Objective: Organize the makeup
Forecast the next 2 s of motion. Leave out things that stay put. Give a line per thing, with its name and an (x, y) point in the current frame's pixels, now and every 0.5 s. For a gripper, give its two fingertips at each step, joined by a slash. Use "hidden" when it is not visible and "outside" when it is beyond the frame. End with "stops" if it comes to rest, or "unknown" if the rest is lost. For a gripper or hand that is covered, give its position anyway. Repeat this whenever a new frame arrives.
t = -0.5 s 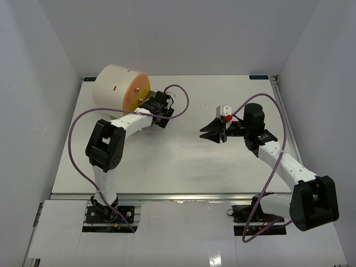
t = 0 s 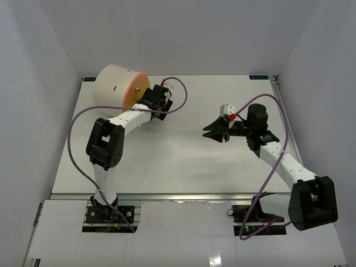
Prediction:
robot's left gripper: (144, 105)/(158, 113) (155, 107)/(162, 110) (145, 110)/(158, 116) (151, 113)/(166, 119) (147, 121)/(162, 131)
robot's right gripper: (202, 134)/(203, 129) (204, 133)/(204, 128) (205, 132)/(206, 127) (208, 134)/(212, 119) (223, 122)/(237, 112)

